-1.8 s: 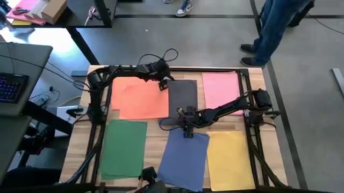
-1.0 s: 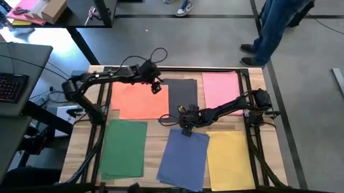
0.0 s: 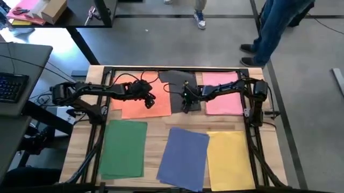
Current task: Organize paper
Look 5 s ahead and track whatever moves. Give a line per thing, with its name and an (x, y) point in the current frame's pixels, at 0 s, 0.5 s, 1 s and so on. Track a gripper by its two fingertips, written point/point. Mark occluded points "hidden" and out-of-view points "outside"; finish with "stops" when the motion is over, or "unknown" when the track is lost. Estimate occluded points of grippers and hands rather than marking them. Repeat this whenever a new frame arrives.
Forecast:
left gripper: (155, 99)/(156, 98) (154, 97)/(156, 96) (154, 96)/(155, 94) (154, 94)/(155, 92) (155, 111)/(156, 108) (155, 144)/(156, 134) (153, 145)/(153, 134) (148, 118)/(149, 114) (147, 103)/(148, 102) (147, 93)/(148, 92) (155, 121)/(156, 119)
right gripper: (182, 109)/(181, 107) (182, 106)/(182, 104) (182, 103)/(182, 102) (183, 100)/(182, 99) (186, 111)/(185, 109) (187, 143)/(187, 138) (179, 146)/(179, 142) (175, 145)/(175, 142) stops

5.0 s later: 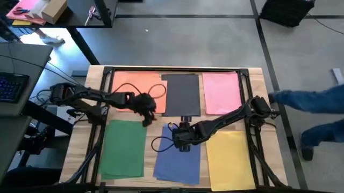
orange paper stack: (139, 93) (139, 93) (140, 91) (140, 90) (141, 91) (141, 93) (136, 101) (135, 104) (135, 104) (133, 97) (141, 96)
left gripper: (155, 121)/(156, 119) (159, 123)/(160, 121) (155, 111)/(156, 109) (151, 99)/(152, 98) (148, 91)/(149, 90) (143, 80)/(144, 79) (136, 85)/(137, 84) (138, 84)/(139, 83) (148, 105)/(149, 103) (153, 92)/(154, 91) (148, 82)/(149, 81)

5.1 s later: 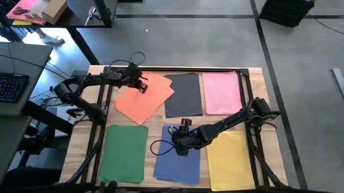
orange paper stack: (144, 96) (139, 93) (138, 97) (137, 102) (136, 105) (136, 104) (135, 103) (134, 103) (133, 103) stops
left gripper: (147, 80)/(148, 79) (151, 83)/(152, 81) (154, 89)/(155, 87) (156, 95)/(157, 93) (159, 99)/(160, 97) (161, 96)/(162, 95) (160, 94)/(161, 92) (159, 102)/(160, 101) (151, 118)/(153, 117) (149, 115)/(150, 114) (147, 123)/(148, 121)

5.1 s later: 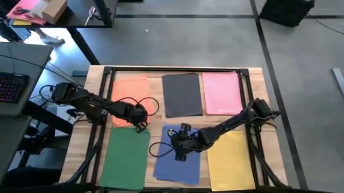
orange paper stack: (132, 102) (131, 96) (131, 95) (132, 93) (132, 94) (133, 94) (135, 95) (136, 94) (133, 93) stops
left gripper: (146, 125)/(147, 124) (145, 122)/(147, 121) (146, 122)/(147, 120) (147, 116)/(148, 115) (145, 119)/(146, 117) (144, 121)/(145, 119) (141, 121)/(143, 120) (138, 118)/(139, 116) (136, 113)/(137, 111) (137, 121)/(138, 119) (134, 131)/(136, 129)
right gripper: (172, 148)/(172, 145) (171, 149)/(171, 146) (171, 150)/(171, 146) (171, 150)/(171, 146) (171, 150)/(171, 147) (171, 150)/(171, 147) (171, 150)/(171, 147) (171, 150)/(171, 146) (171, 150)/(171, 147) (166, 150)/(166, 147) (160, 148)/(160, 145)

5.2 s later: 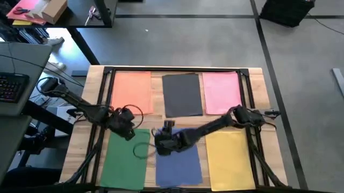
left gripper: (133, 135)/(134, 133) (134, 144)/(136, 140) (134, 152)/(137, 146) (131, 148)/(134, 143) (134, 132)/(136, 129) (136, 119)/(137, 118) (135, 115)/(135, 113) (134, 112)/(135, 110) stops
right gripper: (157, 147)/(157, 144) (160, 128)/(159, 126) (165, 112)/(165, 110) (184, 107)/(183, 105) (204, 108)/(204, 106) (220, 110)/(220, 107) (218, 111)/(218, 109) stops

